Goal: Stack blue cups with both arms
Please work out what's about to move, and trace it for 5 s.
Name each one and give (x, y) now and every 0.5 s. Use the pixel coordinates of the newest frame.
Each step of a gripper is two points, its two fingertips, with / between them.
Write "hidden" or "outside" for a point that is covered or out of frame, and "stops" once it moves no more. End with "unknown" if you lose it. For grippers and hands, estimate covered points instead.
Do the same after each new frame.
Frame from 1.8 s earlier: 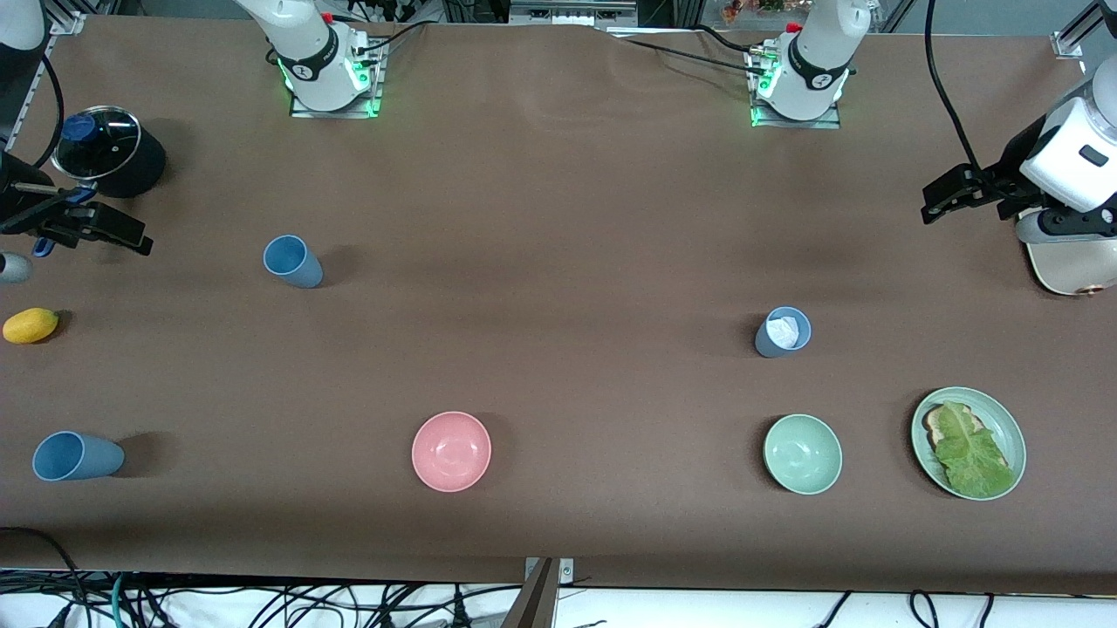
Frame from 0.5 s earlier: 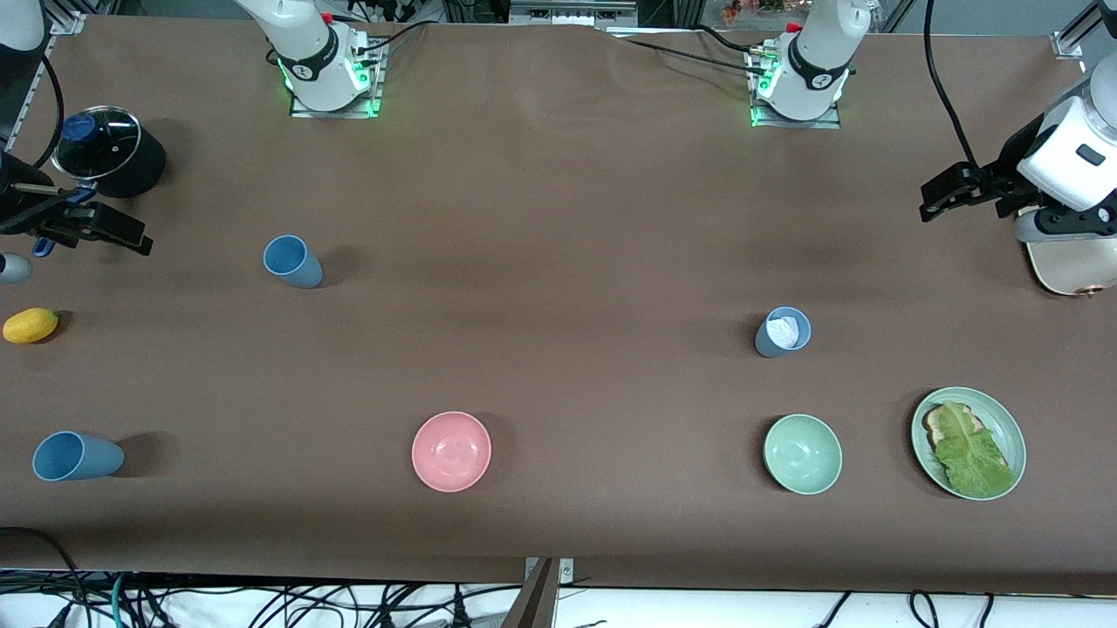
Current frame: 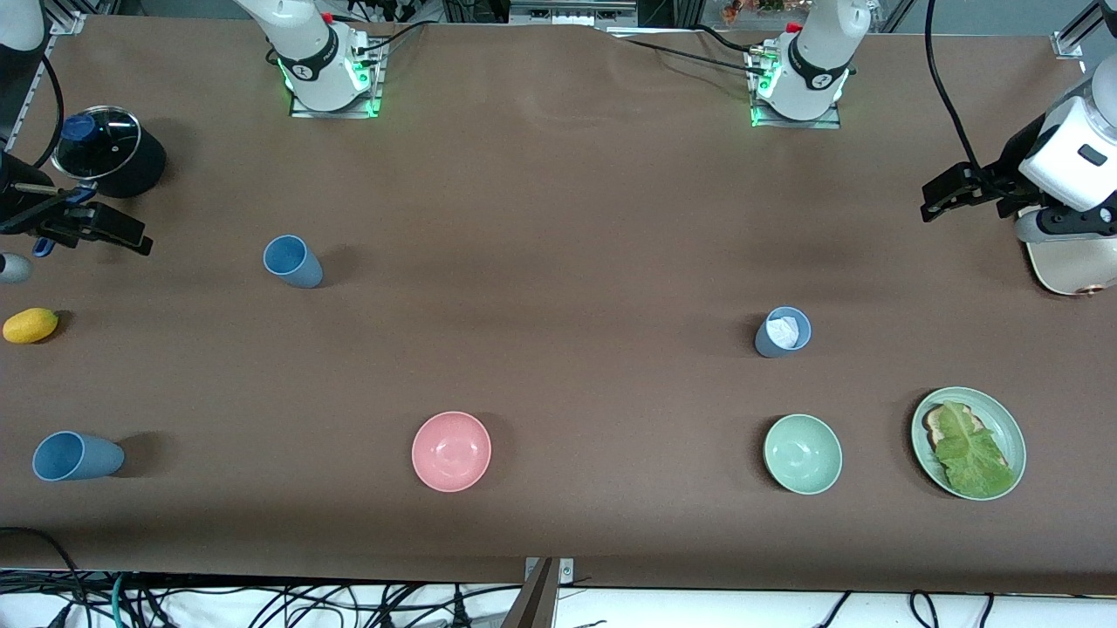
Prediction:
blue cup with white contents: (784, 331) (784, 331) (784, 331) (784, 331) (784, 331) (767, 328) (707, 314) (646, 300) (605, 287) (593, 278) (593, 277)
robot's left gripper: (926, 214)/(996, 210) (926, 217)/(995, 213) (908, 264)/(972, 261) (849, 313)/(906, 316) (804, 319)/(852, 328) (793, 323)/(814, 328) (779, 334)/(779, 334) (673, 304)/(674, 304) (613, 281)/(614, 281) (613, 276)/(647, 280) (740, 264)/(799, 258)
robot's right gripper: (80, 241)/(146, 249) (80, 241)/(146, 249) (80, 241)/(146, 249) (80, 242)/(146, 249) (80, 242)/(147, 249) (80, 243)/(146, 250) (80, 243)/(146, 250) (78, 242)/(145, 249) (75, 241)/(142, 249) (93, 247)/(158, 252) (161, 260)/(219, 262)

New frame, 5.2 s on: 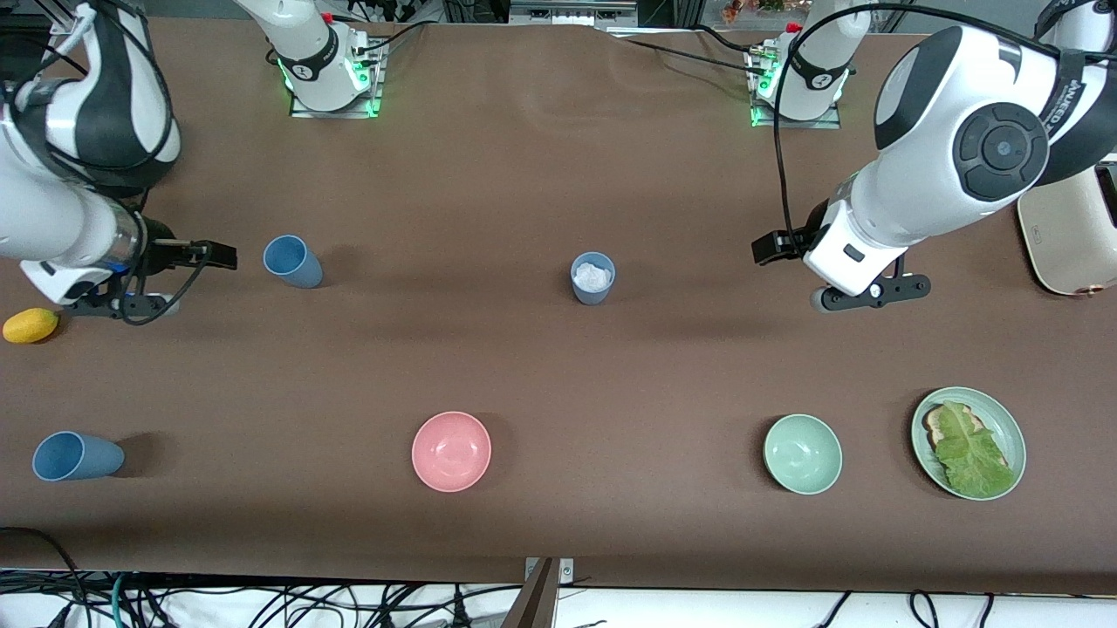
empty blue cup: (293, 262) (293, 262) (293, 262) (293, 262) (293, 262) (293, 262) (293, 262) (292, 262) (292, 262) (326, 277) (398, 290)
robot's left gripper: (762, 257)/(822, 248) (820, 221)/(885, 221) (928, 217)/(999, 220) (940, 221)/(1005, 223) (945, 220)/(1012, 223) (957, 209)/(1025, 211) stops
robot's right gripper: (175, 263)/(231, 264) (216, 271)/(267, 268) (228, 279)/(277, 272) (234, 280)/(281, 271) (231, 280)/(278, 271) (228, 272)/(275, 262) (234, 267)/(280, 257) (254, 263)/(273, 259) (265, 263)/(267, 262) (287, 276)/(289, 275) (373, 288)/(376, 288)

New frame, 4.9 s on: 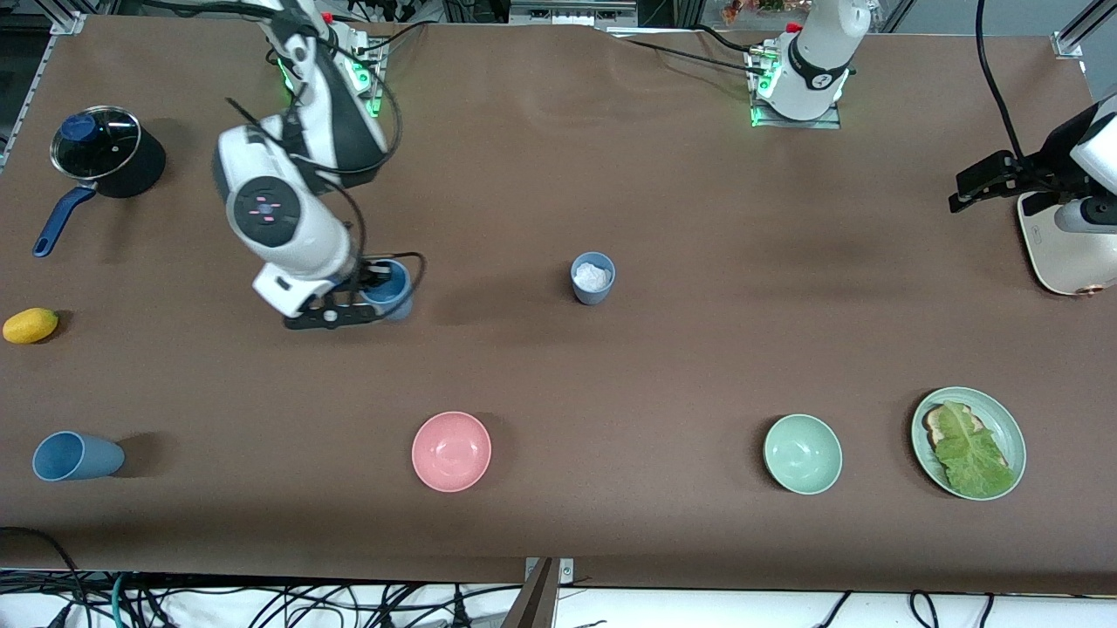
empty blue cup: (387, 290) (484, 290) (547, 278) (589, 267) stops
robot's right gripper: (361, 288)/(364, 288) (455, 286)/(458, 286) (520, 273)/(523, 274) (558, 255)/(561, 255) (564, 251)/(567, 251) (568, 250)/(571, 251) (568, 252)/(570, 252) (568, 254)/(570, 254) (557, 252)/(584, 255) (541, 253)/(592, 259) (488, 257)/(542, 259)

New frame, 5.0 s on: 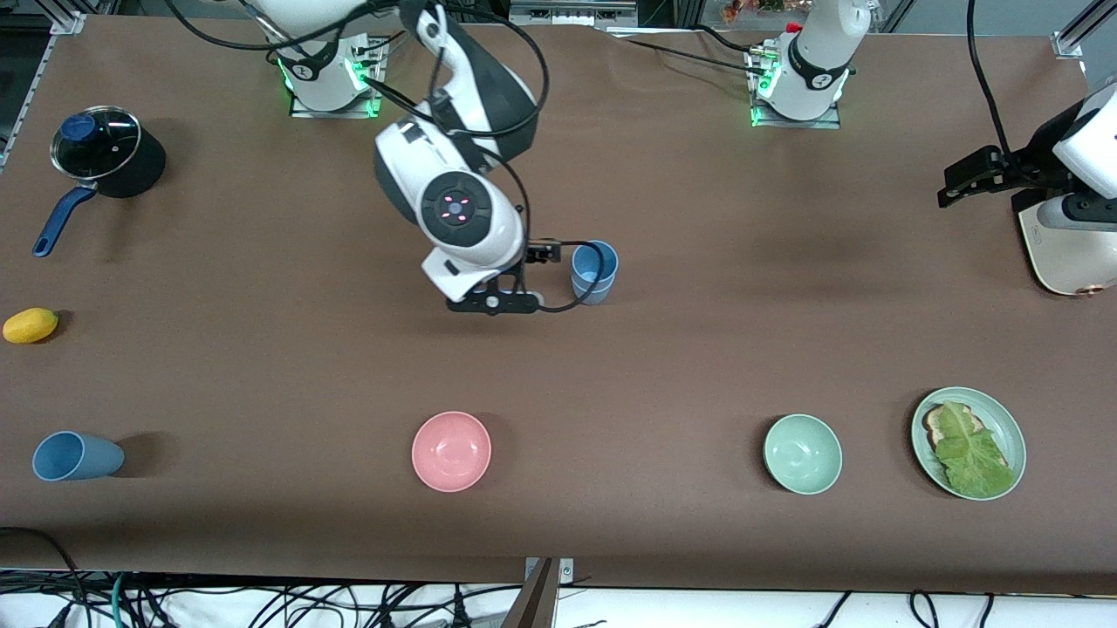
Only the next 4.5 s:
robot's left gripper: (943, 200)/(1011, 204) (944, 200)/(1012, 204) (936, 199)/(1004, 204) (919, 221)/(989, 227) (911, 222)/(982, 229) stops
robot's right gripper: (485, 257)/(540, 258) (401, 259)/(459, 263) (365, 263)/(424, 269) (348, 263)/(408, 270) (281, 256)/(339, 269) (171, 217)/(229, 234) (107, 156)/(174, 170) (101, 193)/(167, 202) (87, 222)/(154, 228) (91, 232)/(158, 237)

